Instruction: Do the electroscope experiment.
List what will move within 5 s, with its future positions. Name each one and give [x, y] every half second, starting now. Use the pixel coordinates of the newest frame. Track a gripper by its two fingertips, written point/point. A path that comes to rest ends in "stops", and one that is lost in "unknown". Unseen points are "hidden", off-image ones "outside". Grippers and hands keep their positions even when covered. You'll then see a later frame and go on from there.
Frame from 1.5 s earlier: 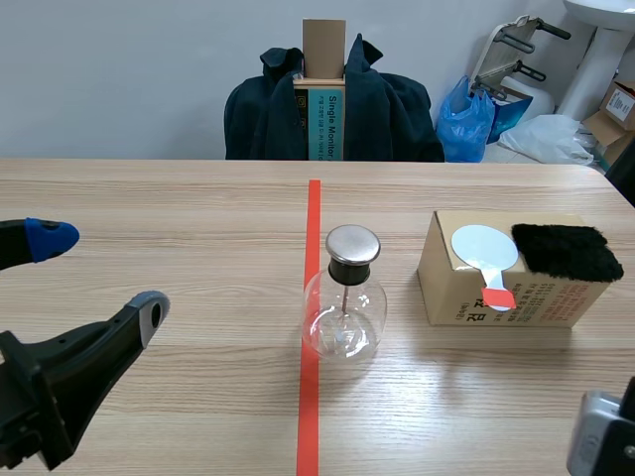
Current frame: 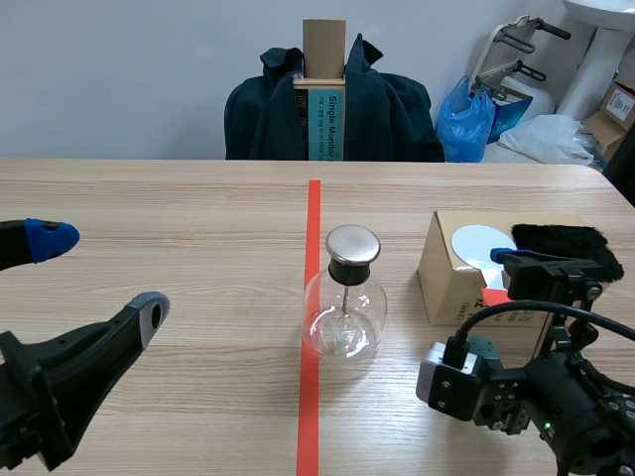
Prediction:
white round paddle with red-taped handle: [487, 258] [499, 247] [506, 241] hidden hidden [427, 68] [397, 201] [409, 203] [404, 210] [400, 216] [395, 222]
robot's left gripper: [67, 238]/[149, 292] [67, 238]/[149, 292] [78, 257]/[144, 309] [165, 304]/[165, 304] [276, 345]/[276, 345] [290, 333]/[290, 333] [291, 328]/[291, 328] stops
robot's right gripper: [471, 339]/[494, 261] [488, 304]/[491, 295] [562, 218]/[563, 217] outside outside [467, 130]/[469, 128] [427, 245]/[428, 244] [436, 245]/[437, 244] [399, 274]/[399, 273] [389, 288]/[389, 287] [429, 265]/[430, 263]

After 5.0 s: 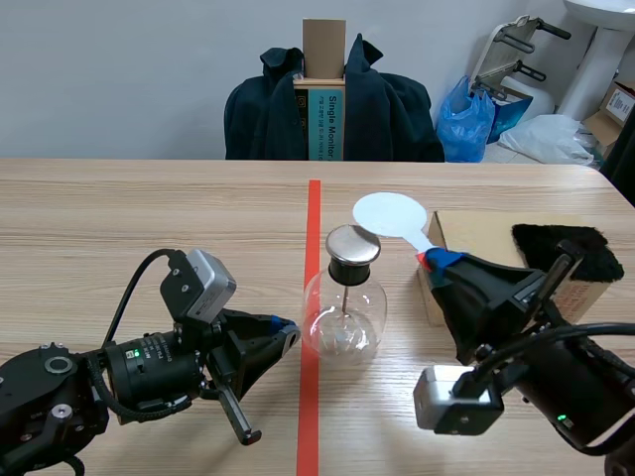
white round paddle with red-taped handle: [395, 222] [408, 218] [382, 228] [359, 237] hidden hidden hidden hidden hidden hidden hidden
robot's left gripper: [291, 328]/[291, 328] [291, 328]/[291, 328] [290, 327]/[290, 327] [290, 327]/[290, 327] [290, 327]/[290, 327] [290, 327]/[290, 327] [290, 327]/[290, 327] [261, 314]/[261, 314] [182, 269]/[220, 364] [173, 250]/[223, 360] [172, 250]/[225, 356]
robot's right gripper: [429, 265]/[430, 263] [462, 249]/[463, 248] [413, 275]/[413, 274] [401, 284]/[401, 283] [418, 269]/[419, 268] [490, 236]/[490, 234] outside outside outside outside [610, 319]/[611, 317]

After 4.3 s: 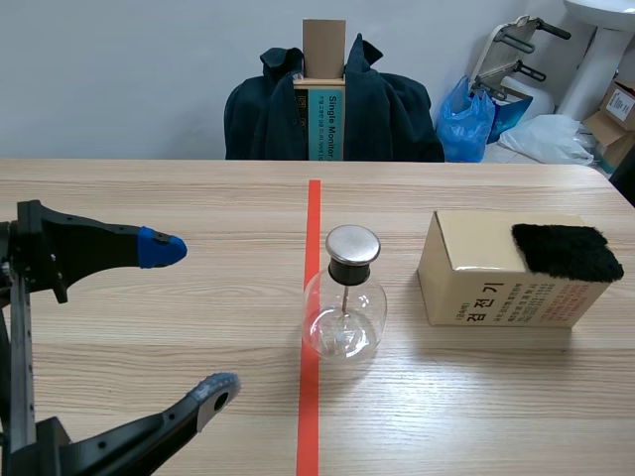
white round paddle with red-taped handle: hidden hidden hidden [562, 274] [581, 271] [605, 266] [598, 261] [592, 257] [592, 256] [589, 241] [629, 185]
robot's right gripper: outside [617, 306]/[618, 304] [607, 324]/[608, 322] [588, 327]/[589, 325] [632, 318]/[632, 317] [593, 319]/[594, 317] [615, 315]/[616, 313] [598, 303]/[599, 302] [595, 304]/[596, 302] [607, 301]/[608, 299] outside

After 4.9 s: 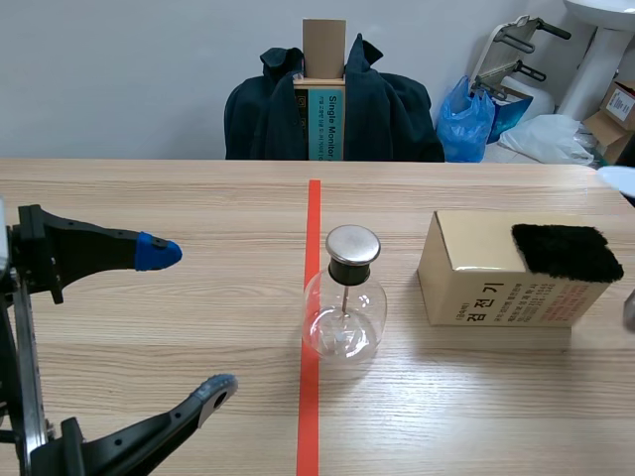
white round paddle with red-taped handle: [629, 185] hidden hidden hidden [443, 154] [431, 189] [404, 205] [372, 222] [362, 232] [388, 225] [434, 205]
robot's left gripper: [170, 256]/[221, 365] [204, 331]/[204, 331] [276, 319]/[276, 319] [285, 328]/[285, 328] stops
robot's right gripper: outside outside outside outside [468, 159]/[469, 157] [456, 231]/[457, 229] [441, 250]/[441, 248] [414, 266]/[415, 264] [404, 276]/[405, 274] [426, 264]/[426, 262] [474, 239]/[474, 238]

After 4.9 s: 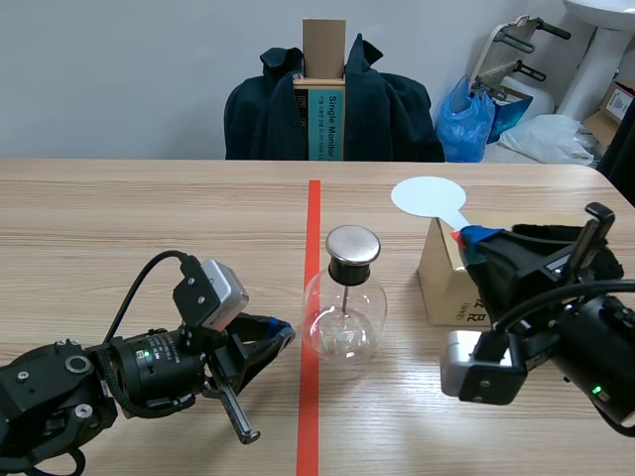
white round paddle with red-taped handle: [434, 203] [435, 212] [407, 226] [379, 239] [380, 237] [400, 224] [421, 211] [390, 223] [390, 223] [393, 221] [397, 220]
robot's right gripper: [466, 242]/[466, 241] [463, 252]/[464, 250] [423, 277]/[423, 276] [415, 285]/[416, 284] [430, 271]/[431, 269] [480, 240]/[480, 239] [456, 251]/[457, 250] [432, 265]/[433, 264] stops

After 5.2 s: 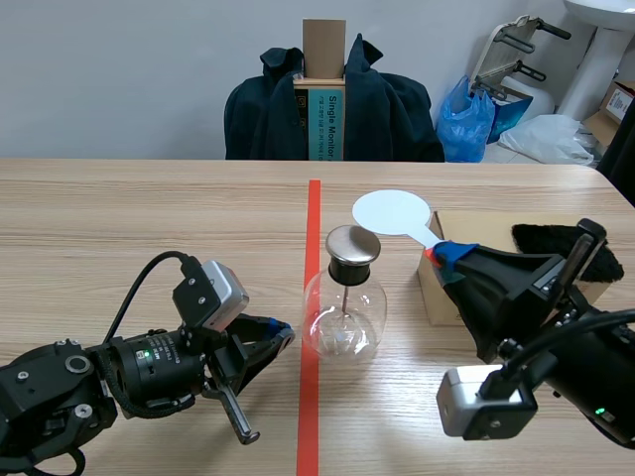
white round paddle with red-taped handle: [398, 219] [402, 219] [406, 218] [394, 227] [370, 242] [408, 221] [479, 193] [442, 202] [392, 230] [378, 237] [410, 216]
robot's right gripper: [439, 260]/[440, 259] [504, 230]/[505, 228] [496, 232]/[496, 231] [425, 274]/[426, 272] [414, 285]/[414, 284] [447, 257]/[448, 255] [518, 227]/[519, 226] [469, 244]/[470, 243] [417, 282]/[417, 281] [411, 288]/[411, 287] [461, 248]/[462, 247]

